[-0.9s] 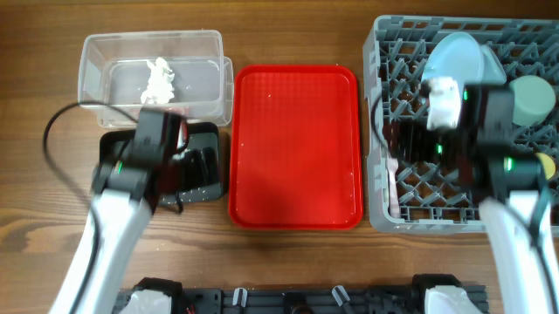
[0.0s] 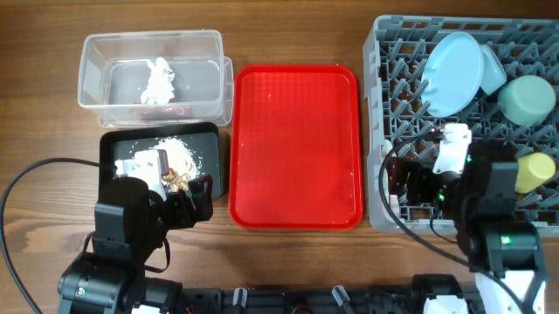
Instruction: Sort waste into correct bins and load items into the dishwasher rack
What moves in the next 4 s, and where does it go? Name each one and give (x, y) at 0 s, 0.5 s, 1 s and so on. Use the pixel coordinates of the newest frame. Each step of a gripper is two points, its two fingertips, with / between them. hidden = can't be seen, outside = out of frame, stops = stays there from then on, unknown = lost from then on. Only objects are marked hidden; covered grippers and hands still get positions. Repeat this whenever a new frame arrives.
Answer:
robot's left gripper: (165, 183)/(210, 178) (165, 183)/(210, 178) (165, 183)/(210, 178) (165, 183)/(210, 178) (165, 183)/(210, 178) (143, 188)/(188, 178) (147, 169)/(190, 166) (153, 164)/(199, 169) (153, 164)/(199, 169)
robot's right gripper: (388, 160)/(431, 165) (405, 153)/(458, 147) (394, 160)/(442, 153) (389, 163)/(435, 158) stops

